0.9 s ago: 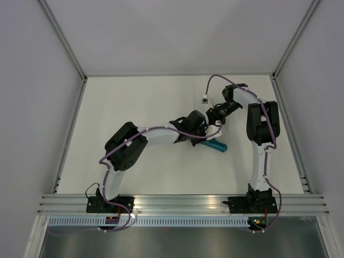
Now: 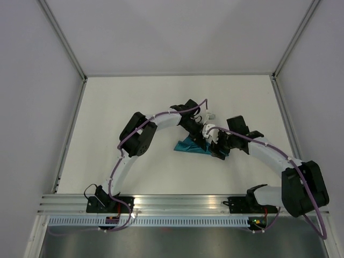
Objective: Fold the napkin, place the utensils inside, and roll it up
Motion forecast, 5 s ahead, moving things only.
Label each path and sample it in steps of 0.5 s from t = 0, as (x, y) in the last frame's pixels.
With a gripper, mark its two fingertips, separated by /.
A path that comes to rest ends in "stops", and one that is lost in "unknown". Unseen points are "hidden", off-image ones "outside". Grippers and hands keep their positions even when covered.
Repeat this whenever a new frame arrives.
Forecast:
teal napkin: (200, 148) (198, 150) (199, 148) (200, 147) (201, 147) (202, 147) (202, 147) (201, 145) (200, 143) (197, 141) (194, 145)
robot's left gripper: (205, 150)/(205, 150) (204, 154)/(204, 154) (202, 151)/(205, 151) (187, 125)/(191, 126) (184, 129)/(190, 134) (200, 144)/(203, 152) (203, 143)/(205, 150) (204, 146)/(204, 148) (203, 144)/(203, 145) (200, 142)/(201, 143) (198, 147)/(198, 147)
robot's right gripper: (211, 155)/(215, 142) (208, 158)/(209, 148) (208, 155)/(208, 152) (209, 152)/(209, 149) (209, 149)/(209, 148) (209, 149)/(209, 148) (209, 149)/(208, 148) (207, 148)/(208, 145) (213, 120)/(218, 114) (221, 129)/(225, 120) (207, 153)/(208, 139)

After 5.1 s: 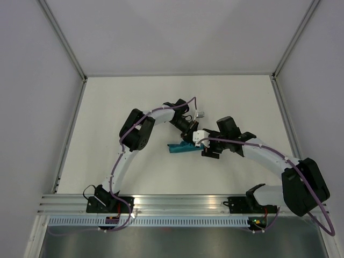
teal napkin: (193, 146) (194, 147) (192, 144) (190, 140) (191, 134) (189, 128) (183, 124) (181, 125) (183, 126) (186, 125) (186, 125)
robot's left gripper: (198, 148)/(198, 148) (197, 149)/(199, 148) (191, 140)/(196, 137) (180, 115)/(187, 114) (170, 113)/(179, 110) (168, 127)/(176, 125) (173, 124)/(176, 122) (176, 116)/(178, 115) (176, 115)/(179, 114) (174, 111)/(178, 110) (172, 109)/(177, 108)
robot's right gripper: (205, 154)/(206, 139) (199, 153)/(199, 141) (201, 146)/(201, 142) (196, 143)/(197, 140) (196, 140)/(197, 138) (191, 134)/(193, 133) (182, 130)/(186, 129) (179, 132)/(183, 132) (179, 132)/(185, 132) (183, 129)/(191, 129) (192, 110)/(200, 109)

